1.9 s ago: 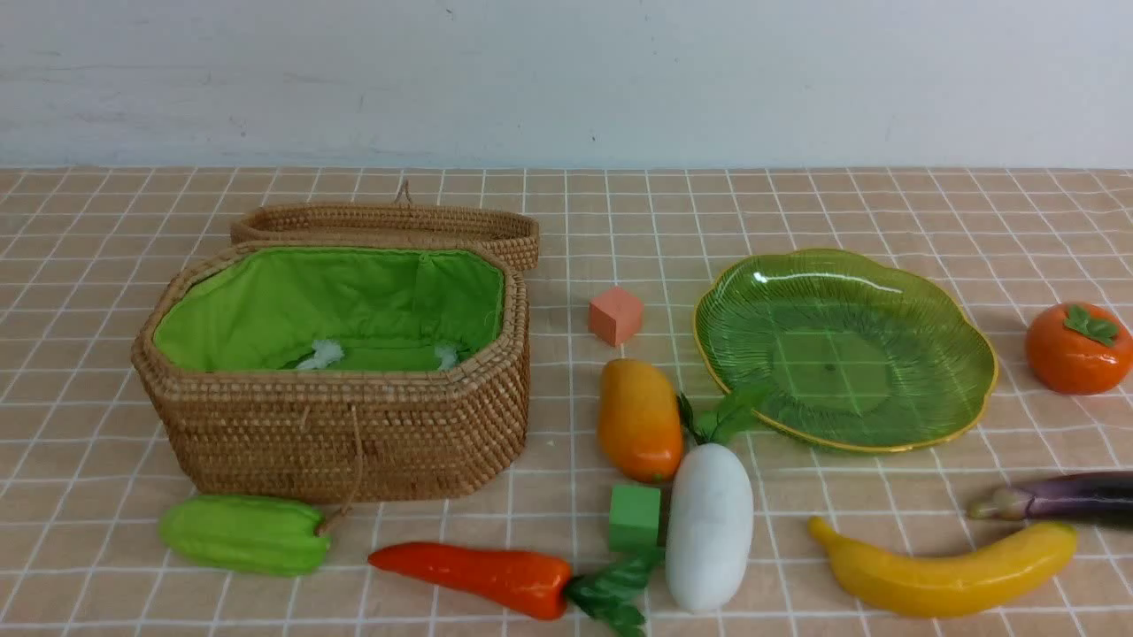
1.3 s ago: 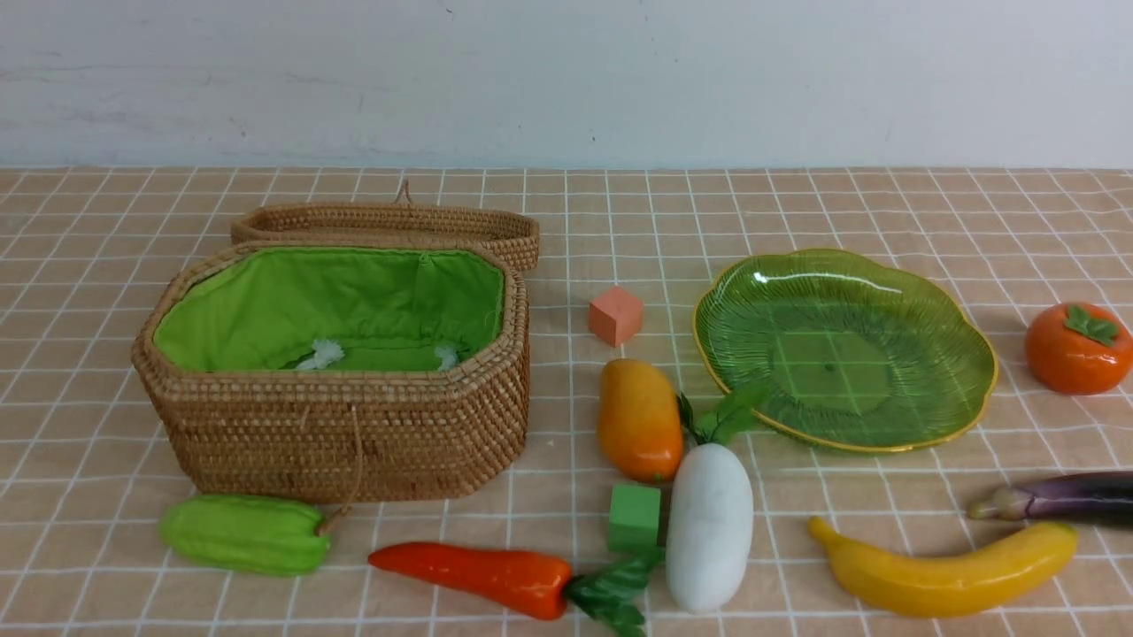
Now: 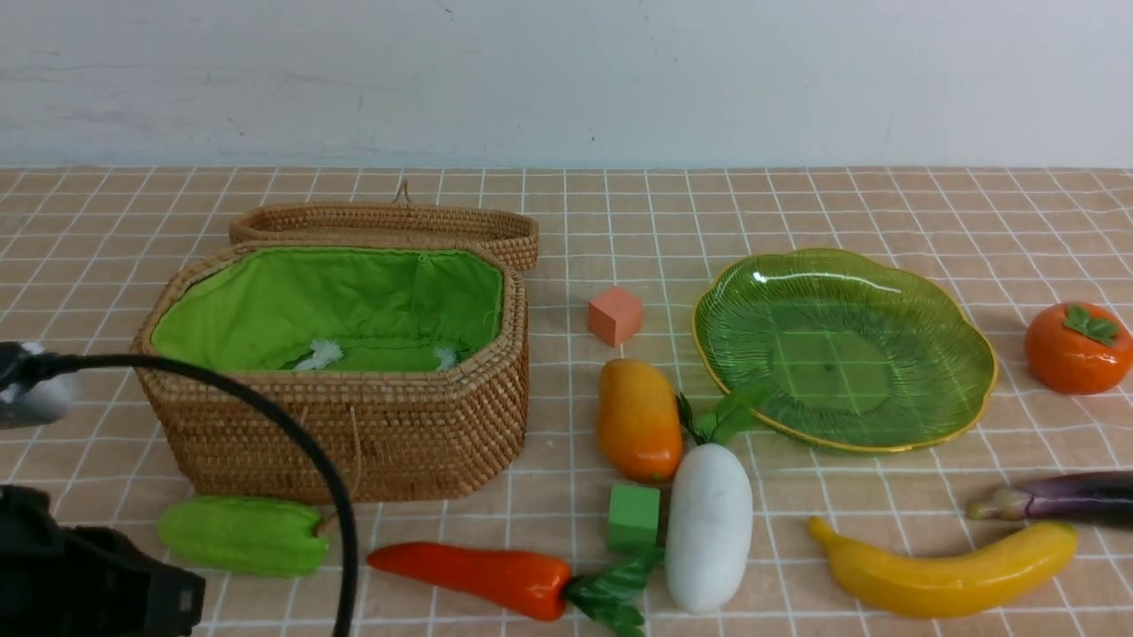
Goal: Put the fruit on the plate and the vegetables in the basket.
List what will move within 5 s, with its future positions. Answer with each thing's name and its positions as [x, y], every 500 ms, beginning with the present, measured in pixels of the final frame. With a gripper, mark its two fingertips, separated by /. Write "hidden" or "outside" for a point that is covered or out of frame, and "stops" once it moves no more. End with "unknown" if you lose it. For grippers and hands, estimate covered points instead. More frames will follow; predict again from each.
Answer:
green gourd: [244, 534] [244, 534] [244, 534] [244, 537] [240, 549] [221, 593] [275, 426] [340, 234] hidden hidden hidden
robot's left gripper: [187, 605]/[187, 605] [229, 588]/[229, 588] [251, 533]/[261, 574] [278, 487]/[277, 572] [273, 523]/[262, 596] [253, 574]/outside [246, 345]/[259, 427] [359, 217]/[380, 278] [342, 265]/[379, 339] [521, 523]/[523, 528] [559, 555]/outside

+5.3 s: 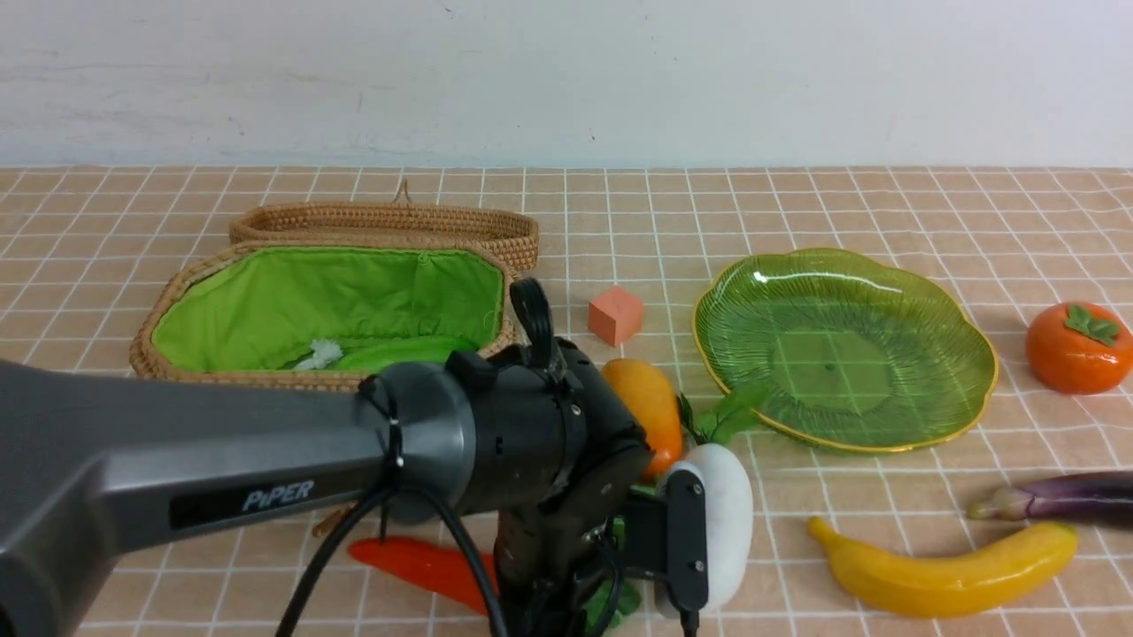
orange-red carrot: [490, 580] [434, 420] [377, 260] hidden hidden hidden hidden hidden hidden hidden hidden
white radish: [710, 513] [710, 513] [710, 513] [710, 513] [710, 513] [712, 514] [725, 499] [603, 387] [383, 272] [359, 316] [335, 359]
robot's left gripper: [545, 576]/outside [579, 479]/[586, 545] [440, 230]/[457, 282] [403, 232]/[451, 310] [728, 474]/[750, 488] [689, 478]/[768, 522] [686, 503]/[754, 544] [646, 345]/[723, 413] [353, 258]/[394, 318] [376, 270]/[460, 304] [665, 374]/[667, 376]

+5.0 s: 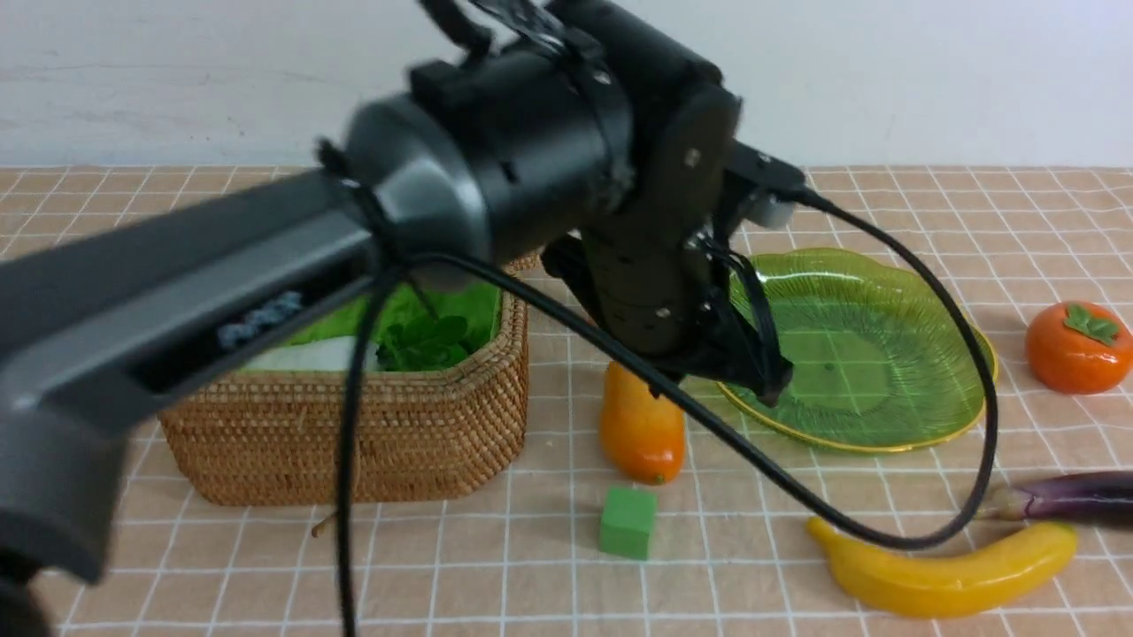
orange mango: [643, 419] [640, 418] [632, 414] [783, 306] [822, 375] [843, 381] [818, 361] [830, 370] [838, 376] [828, 370] [825, 368]
yellow banana: [944, 575] [944, 575] [944, 575] [944, 575] [944, 575] [944, 575] [944, 575] [944, 575] [949, 578] [957, 465] [945, 296]
robot's left gripper: [665, 374]/[667, 376] [611, 366]/[691, 401] [612, 383]/[675, 412] [815, 267]/[880, 298] [805, 292]/[882, 330] [770, 66]/[771, 66] [316, 448]/[316, 448] outside outside [92, 615]/[92, 615] [77, 564]/[77, 564]
robot's right gripper: outside outside outside outside outside outside [1009, 554]/[1035, 522] [967, 595]/[968, 534] [938, 630]/[932, 575] [852, 494]/[866, 454] [891, 289]/[928, 281]

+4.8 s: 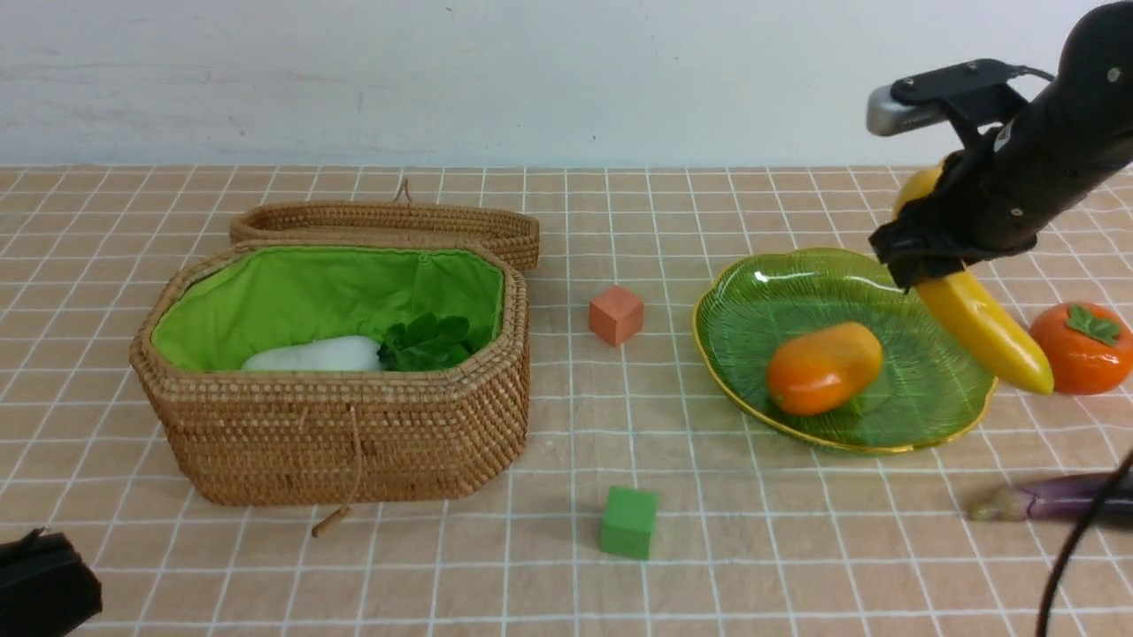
yellow banana: [958, 288] [926, 306] [895, 324] [869, 338] stops
purple eggplant: [1071, 499] [1071, 500] [1071, 500] [1069, 496] [1061, 471] [1053, 447] hidden hidden hidden hidden hidden
robot's left gripper: [81, 576]/[81, 576] [85, 560]/[85, 560] [180, 563]/[180, 563] [183, 591]/[183, 591] [176, 582]/[176, 582] [175, 582]/[175, 582] [41, 422]/[41, 422] outside [72, 407]/[72, 407] [161, 530]/[161, 531] [162, 532]/[162, 532]
robot's right gripper: [892, 280]/[931, 267] [851, 307]/[911, 299] [996, 293]/[1037, 281] [1071, 493]/[1103, 432] [1095, 548]/[1123, 501] [1104, 558]/[1130, 522] [645, 233]/[693, 205] [304, 250]/[349, 198] [581, 114]/[619, 79] outside [1119, 320]/outside

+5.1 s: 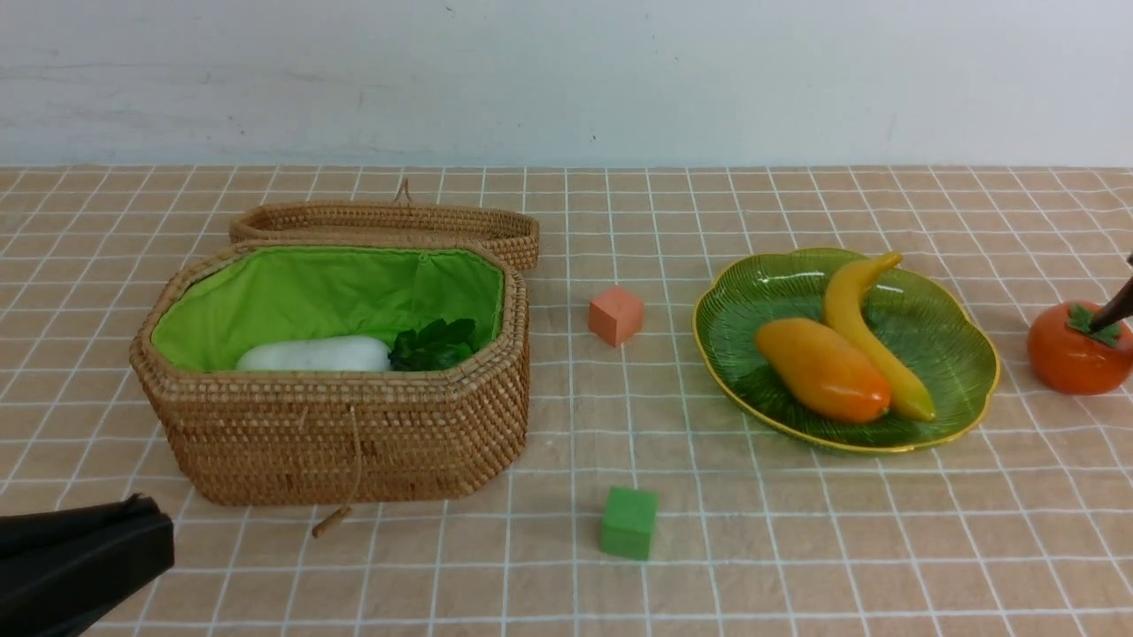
orange persimmon: [1078, 349] [1055, 337] [1042, 288] [1002, 272] [934, 331] stops
robot's left gripper: [162, 532]/[162, 532] [162, 532]/[162, 532] [162, 532]/[162, 532] [159, 514]/[160, 515] [160, 515]/[161, 516] [166, 632]/[166, 632] outside outside outside outside [125, 606]/[125, 606]
robot's right gripper: [1095, 325]/outside [1037, 320]/[1088, 371] [1025, 313]/[1070, 349] [938, 277]/[994, 293] [978, 255]/[1053, 264] outside outside outside outside stops

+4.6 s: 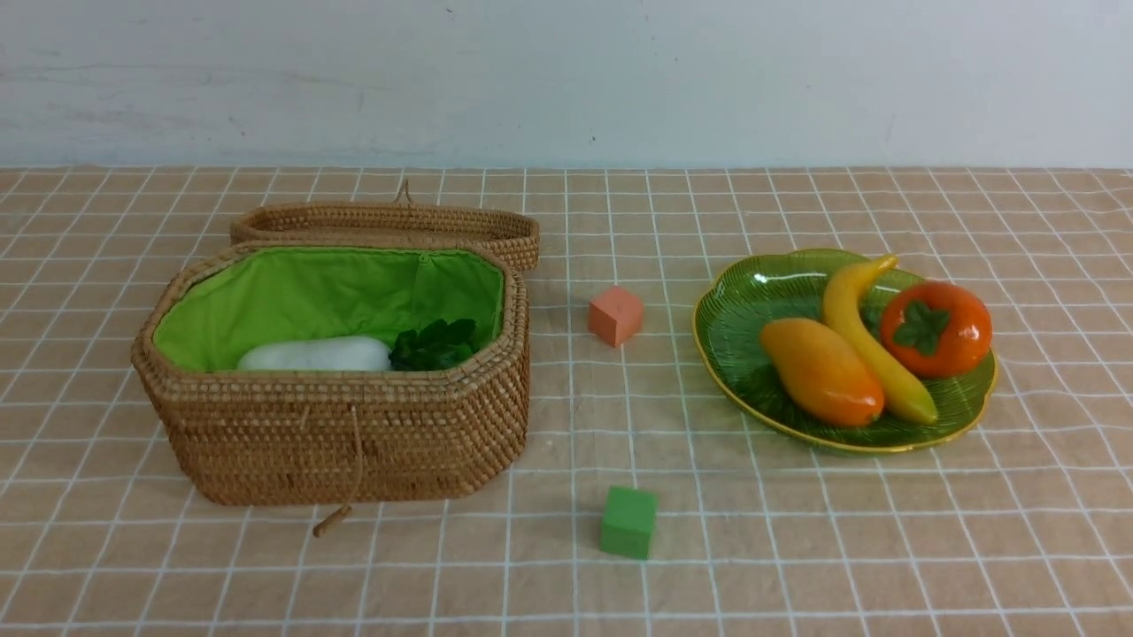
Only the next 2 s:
robot's left gripper: outside [60, 577]/[60, 577] outside stops

